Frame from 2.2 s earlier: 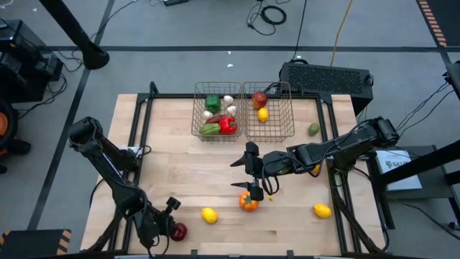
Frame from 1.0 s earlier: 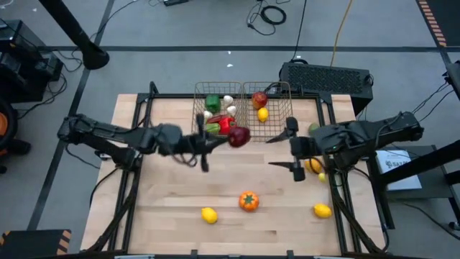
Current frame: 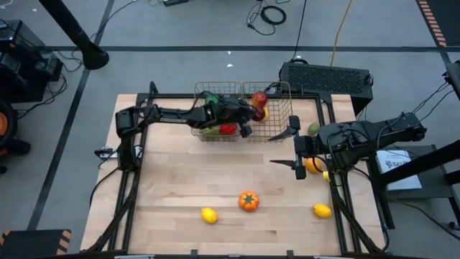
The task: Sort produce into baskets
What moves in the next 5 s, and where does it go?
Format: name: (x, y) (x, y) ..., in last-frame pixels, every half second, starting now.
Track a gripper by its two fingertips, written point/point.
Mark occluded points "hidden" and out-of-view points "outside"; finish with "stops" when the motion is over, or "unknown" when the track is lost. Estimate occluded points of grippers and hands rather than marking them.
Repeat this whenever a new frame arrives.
dark red apple: (257, 114) (265, 122) (273, 129) (264, 128) stops
robot's left gripper: (254, 114)/(254, 114) (250, 111)/(251, 114) (251, 119)/(253, 125) (212, 155)/(212, 162) (202, 177)/(201, 183) (204, 177)/(203, 184) (204, 177)/(204, 184) (204, 177)/(204, 184) (208, 177)/(207, 183) stops
robot's right gripper: (270, 160)/(268, 141) (270, 160)/(268, 141) (270, 162)/(269, 143) (259, 172)/(258, 155) (249, 204)/(248, 189) (244, 209)/(243, 197) (246, 203)/(246, 196) (254, 199)/(254, 192) (260, 198)/(259, 190) (258, 197)/(257, 190) (256, 197)/(255, 193)

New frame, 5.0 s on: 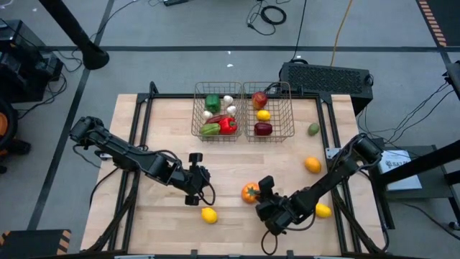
orange tomato: (251, 193) (250, 193) (251, 187) (257, 156) (262, 132) hidden hidden hidden (272, 118) stops
robot's left gripper: (210, 177)/(209, 183) (210, 177)/(209, 183) (210, 177)/(209, 183) (206, 178)/(205, 184) (204, 181)/(203, 187) (202, 180)/(202, 187) (203, 181)/(202, 188) (204, 181)/(203, 188) (205, 194)/(203, 200) (209, 207)/(204, 220) (210, 209)/(203, 225)
robot's right gripper: (256, 197)/(255, 193) (253, 195)/(253, 193) (250, 192)/(250, 192) (250, 164)/(250, 164) (269, 119)/(269, 119) (274, 100)/(274, 100) (276, 101)/(276, 101) (276, 102)/(277, 99) (269, 110)/(273, 104) (259, 144)/(261, 136) (258, 145)/(260, 137)

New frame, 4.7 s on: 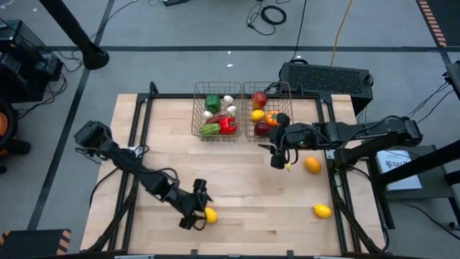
yellow lemon: (209, 215) (210, 215) (213, 209) (232, 187) (252, 141) (259, 125) stops
robot's left gripper: (212, 202)/(206, 219) (212, 207)/(205, 222) (215, 202)/(209, 215) (230, 187)/(226, 198) (255, 134)/(255, 147) (259, 113)/(261, 125) (257, 116)/(260, 130) (242, 128)/(245, 144) (214, 156)/(215, 174) (210, 161)/(213, 179) (211, 161)/(213, 178)
robot's right gripper: (258, 145)/(259, 137) (258, 145)/(259, 137) (258, 146)/(259, 138) (256, 144)/(257, 136) (265, 143)/(266, 134) (270, 140)/(271, 131) (270, 142)/(271, 132) (273, 146)/(274, 137) (286, 157)/(289, 152) (307, 162)/(313, 157) (302, 167)/(314, 157)

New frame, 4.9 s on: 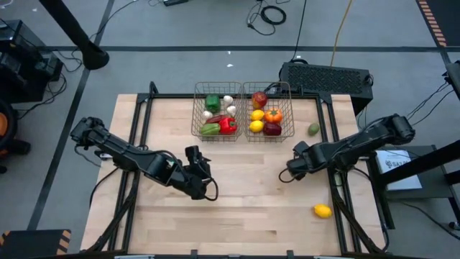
oval orange fruit: hidden (313, 169) (312, 170) hidden hidden hidden hidden (275, 106) stops
robot's left gripper: (211, 161)/(213, 178) (211, 161)/(213, 179) (214, 161)/(216, 179) (214, 161)/(216, 179) (214, 161)/(216, 179) (212, 161)/(214, 179) (212, 160)/(214, 178) (212, 159)/(214, 177) (212, 159)/(214, 177) (220, 162)/(222, 180) (222, 155)/(225, 173)
robot's right gripper: (301, 166)/(313, 156) (306, 172)/(316, 160) (307, 173)/(314, 164) (287, 175)/(293, 166) (252, 156)/(256, 144) (259, 110)/(266, 100) (265, 94)/(274, 87) (265, 94)/(275, 85) (278, 117)/(289, 106) (304, 124)/(318, 118) (308, 122)/(323, 120)

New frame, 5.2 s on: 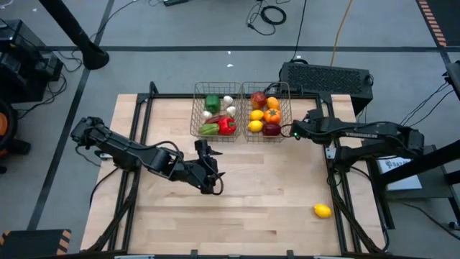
robot's left gripper: (222, 154)/(225, 172) (223, 154)/(225, 172) (223, 154)/(225, 172) (222, 154)/(224, 172) (222, 154)/(224, 172) (221, 154)/(224, 172) (218, 154)/(220, 172) (218, 154)/(220, 172) (217, 154)/(220, 172) (217, 154)/(220, 172) (227, 140)/(231, 158)
robot's right gripper: (307, 123)/(321, 122) (312, 127)/(326, 127) (309, 127)/(323, 126) (307, 129)/(321, 127) (308, 130)/(319, 128) (309, 130)/(317, 129) (305, 139)/(312, 137) (304, 129)/(312, 127) (297, 137)/(305, 134) (293, 135)/(305, 132) (291, 127)/(304, 125)

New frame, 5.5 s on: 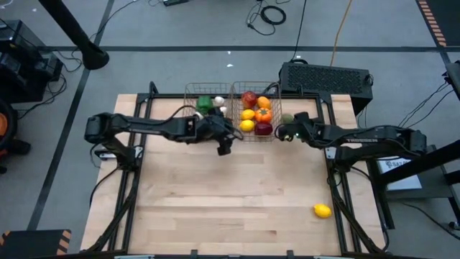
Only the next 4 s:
dark red apple: (263, 129) (260, 129) (261, 129) (260, 129) (257, 130) (252, 133) (245, 136) stops
orange tomato: (263, 116) (260, 116) (261, 116) (260, 116) (259, 117) (255, 120) (252, 124) stops
yellow lemon: (247, 126) (244, 126) (244, 126) (243, 126) (240, 126) (236, 127) (231, 127) stops
yellow lemon: (247, 114) (244, 114) (245, 115) (244, 115) (243, 115) (239, 117) (236, 118) stops
oval orange fruit: (263, 104) (260, 103) (261, 103) (261, 104) (260, 105) (258, 108) (257, 112) stops
wire fruit basket: (257, 112) (254, 112) (254, 112) (254, 112) (251, 112) (248, 114) (246, 116) stops
wire basket of vegetables: (207, 112) (204, 112) (204, 112) (203, 112) (200, 112) (196, 113) (191, 114) stops
robot's left gripper: (232, 121)/(236, 137) (235, 116)/(237, 132) (234, 107)/(237, 122) (231, 104)/(234, 119) (226, 103)/(229, 118) (222, 105)/(225, 119) stops
robot's right gripper: (286, 124)/(298, 121) (281, 121)/(292, 117) (289, 117)/(300, 114) (289, 119)/(301, 115) (282, 117)/(294, 115) (278, 117)/(289, 115) (279, 117)/(291, 115) (281, 117)/(294, 115) (279, 116)/(291, 113)

